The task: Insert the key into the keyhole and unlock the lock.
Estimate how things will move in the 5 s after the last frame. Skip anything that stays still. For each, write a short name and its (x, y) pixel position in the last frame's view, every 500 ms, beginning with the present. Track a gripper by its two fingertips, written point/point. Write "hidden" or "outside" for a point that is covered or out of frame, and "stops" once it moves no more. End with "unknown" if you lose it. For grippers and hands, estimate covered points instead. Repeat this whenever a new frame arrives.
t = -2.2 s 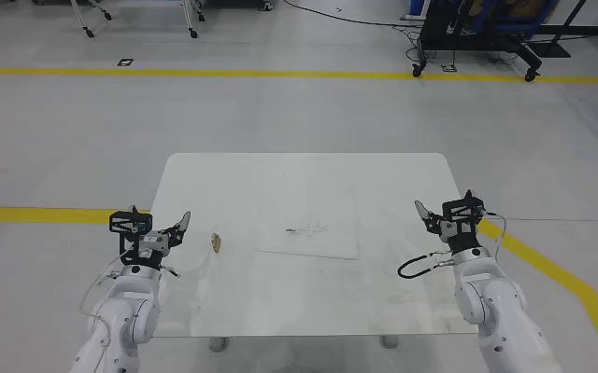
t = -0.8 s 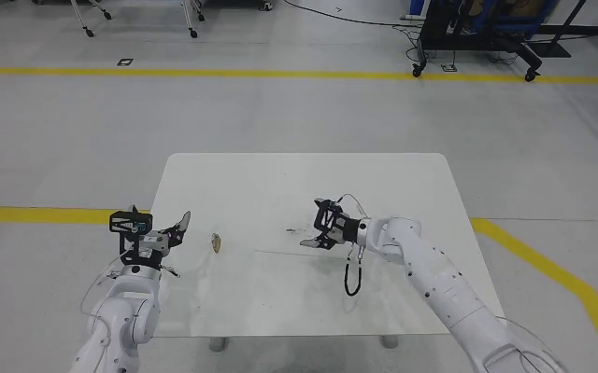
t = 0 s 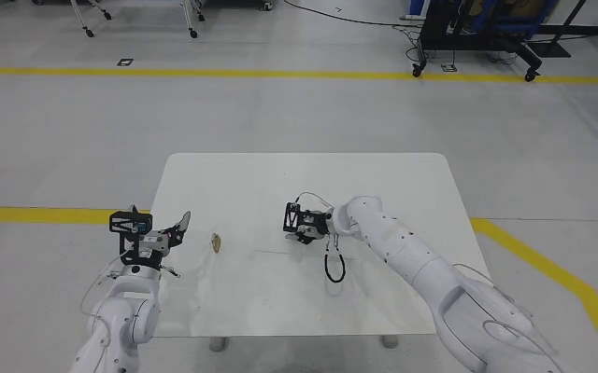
small silver key: (293, 230) hidden hidden (292, 216) (321, 212) (333, 205) (340, 197) (326, 192) (308, 197) (285, 207) (278, 210)
robot's left gripper: (134, 208)/(194, 214) (134, 208)/(194, 214) (134, 208)/(194, 214) (134, 208)/(194, 214) (134, 208)/(194, 214) (191, 206)/(213, 219) (224, 217)/(230, 229) (255, 210)/(243, 217) (263, 212)/(259, 220) (266, 213)/(264, 222) (270, 211)/(271, 213)
robot's right gripper: (286, 240)/(289, 220) (285, 228)/(285, 228) (282, 230)/(282, 229) (289, 212)/(289, 212) (317, 212)/(317, 211) (340, 196)/(340, 195) (349, 187)/(349, 187) (330, 181)/(330, 182) (314, 181)/(314, 181) (284, 198)/(284, 198) (283, 197)/(283, 197)

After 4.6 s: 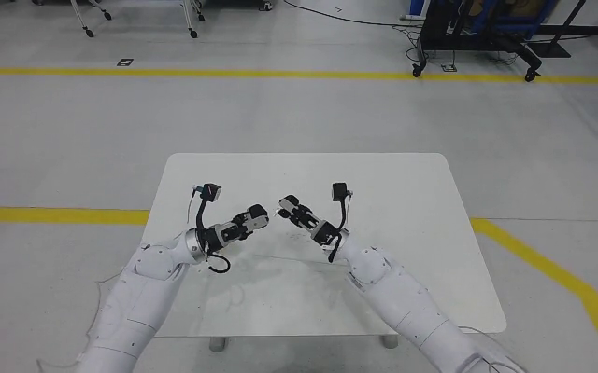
robot's left gripper: (266, 213)/(265, 221) (269, 210)/(271, 211) (271, 209)/(272, 209) (272, 209)/(272, 209) (268, 205)/(268, 205) stops
robot's right gripper: (280, 200)/(280, 200) (283, 198)/(283, 198) (274, 200)/(274, 200) (275, 198)/(275, 198) (274, 203)/(274, 203) (274, 207)/(274, 207) (271, 209)/(272, 209) (273, 207)/(273, 207) (275, 205)/(275, 206) (275, 206)/(275, 206) (274, 204)/(280, 210)

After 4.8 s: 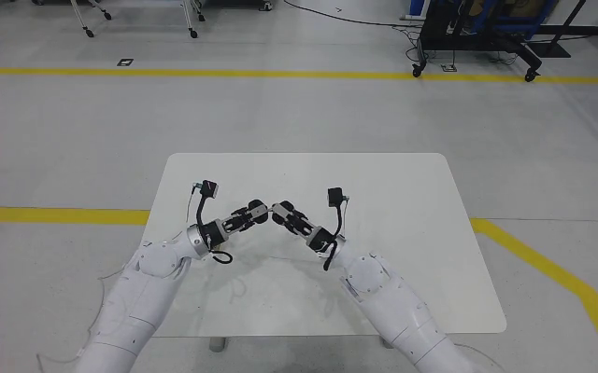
small silver key: (270, 210) (273, 217) (275, 224) (277, 227) (279, 230) (280, 231) (281, 231) (316, 217) (324, 214) stops
robot's left gripper: (268, 206)/(268, 206) (264, 204)/(264, 203) (271, 216)/(271, 215) (278, 228)/(278, 228) (278, 228)/(278, 227) (277, 226)/(277, 226) (278, 227)/(278, 227) (268, 229)/(267, 222) (274, 227)/(285, 235) (188, 243)/(231, 251) (201, 241)/(234, 243)
robot's right gripper: (273, 205)/(276, 207) (276, 205)/(284, 213) (282, 225)/(295, 223) (284, 225)/(286, 231) (283, 227)/(284, 231) (280, 233)/(281, 235) (280, 235)/(280, 235) (319, 220)/(319, 220) (326, 218)/(326, 218) stops

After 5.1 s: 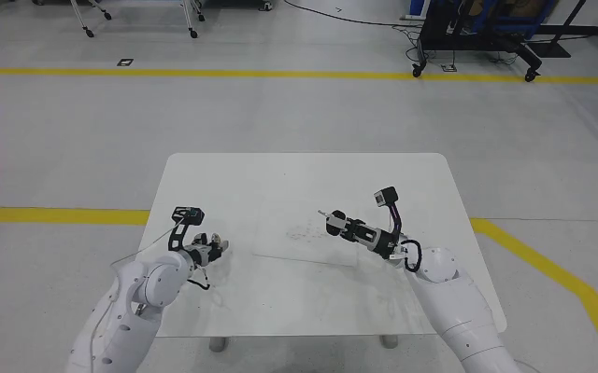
robot's left gripper: (206, 241)/(231, 243) (213, 241)/(219, 242) (212, 238)/(217, 239) (215, 238)/(217, 238) (213, 235)/(215, 236) (221, 239)/(222, 239) (220, 239)/(222, 239) (214, 238)/(229, 241) (222, 241)/(223, 241) (223, 242)/(224, 242) (219, 239)/(229, 242)

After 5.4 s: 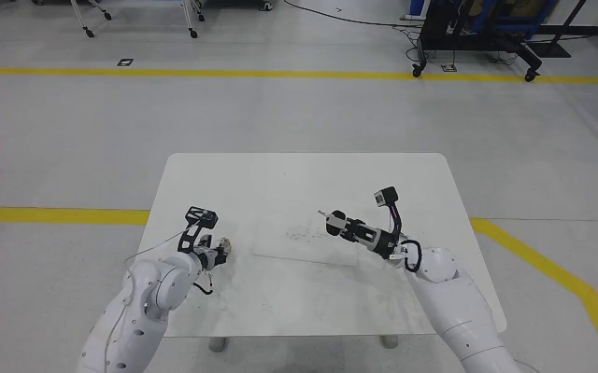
small silver key: (324, 214) (324, 214) (324, 214) (324, 214) (324, 214) (323, 212) (316, 204) (308, 197) (308, 173) (293, 180) (290, 183)
brass padlock: (224, 245) (224, 244) (224, 244) (223, 244) (227, 240) (243, 223) (260, 212) (276, 201) (282, 214) stops
robot's left gripper: (211, 242)/(234, 249) (223, 245)/(223, 245) (219, 241)/(229, 244) (226, 241)/(226, 241) (222, 240)/(223, 240) (245, 215)/(246, 216) (261, 214)/(261, 214) (273, 199)/(273, 199) (280, 212)/(279, 211) (281, 208)/(281, 208) (287, 207)/(286, 207)
robot's right gripper: (326, 218)/(326, 218) (326, 218)/(326, 218) (326, 218)/(326, 218) (326, 218)/(326, 218) (326, 218)/(326, 218) (326, 218)/(326, 218) (324, 214)/(324, 214) (311, 201)/(310, 201) (310, 178)/(309, 178) (296, 184)/(296, 184) (303, 181)/(302, 181)

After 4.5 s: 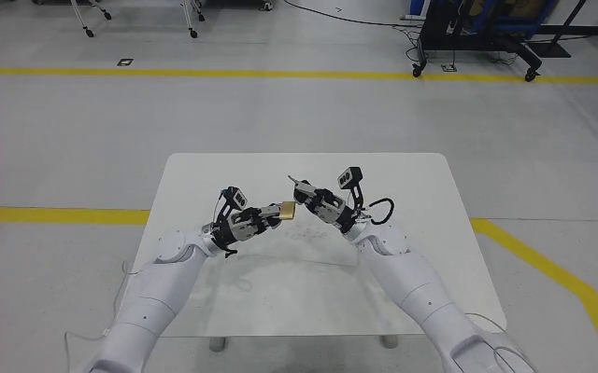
small silver key: (293, 180) (290, 183) (295, 184) (307, 180) (322, 187) (320, 200) (303, 213) (306, 206) (308, 209) (305, 212) (302, 213)
brass padlock: (284, 211) (282, 211) (278, 211) (278, 210) (286, 203) (291, 197) (291, 193) (294, 196) stops
robot's left gripper: (281, 208)/(281, 208) (287, 207)/(286, 207) (284, 202)/(283, 202) (283, 202)/(283, 202) (295, 192)/(295, 192) (297, 192)/(297, 192) (295, 186)/(295, 185) (297, 189)/(297, 189) (293, 185)/(293, 185) (294, 189)/(295, 189) (296, 192)/(296, 192)
robot's right gripper: (296, 184)/(296, 184) (303, 181)/(302, 181) (301, 189)/(300, 189) (305, 186)/(305, 186) (331, 194)/(331, 195) (331, 196)/(331, 196) (304, 216)/(304, 216) (307, 208)/(307, 208) (307, 212)/(306, 212) (298, 218)/(298, 218) (298, 217)/(298, 217)

